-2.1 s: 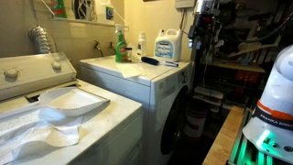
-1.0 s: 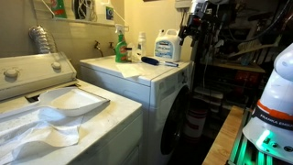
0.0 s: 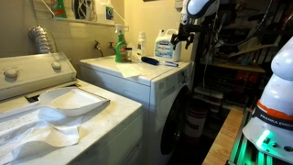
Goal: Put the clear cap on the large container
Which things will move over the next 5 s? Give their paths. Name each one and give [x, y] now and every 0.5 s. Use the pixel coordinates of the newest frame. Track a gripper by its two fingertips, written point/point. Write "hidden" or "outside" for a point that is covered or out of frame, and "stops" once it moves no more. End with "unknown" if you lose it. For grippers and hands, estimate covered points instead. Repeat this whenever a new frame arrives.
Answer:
clear plastic cap: [167, 58] [167, 58] [167, 58] [167, 58] [167, 58] [167, 58] [167, 58] [166, 55] [164, 41] [164, 23] [164, 22]
gripper: [185, 49]/[174, 50] [183, 52]/[172, 53] [179, 52]/[169, 53] [176, 54]/[166, 54] [175, 55]/[164, 56] [173, 56]/[163, 56] [171, 57]/[163, 58] [170, 55]/[163, 55] [167, 38]/[160, 38] [168, 18]/[161, 17] [170, 19]/[163, 18]

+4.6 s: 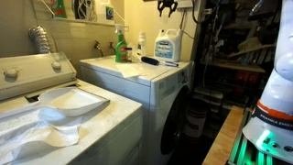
clear plastic cap: [164, 19] [164, 23] [164, 27] [164, 29] [163, 31] stops
gripper: [169, 17]/[161, 16] [170, 20]/[163, 20] [168, 25]/[161, 24] [168, 28]/[161, 27] [167, 30]/[160, 29] [168, 30]/[160, 29] [168, 27]/[158, 25] [167, 23]/[160, 22] [164, 26]/[163, 26] [163, 28]/[162, 28] [162, 28]/[161, 28]

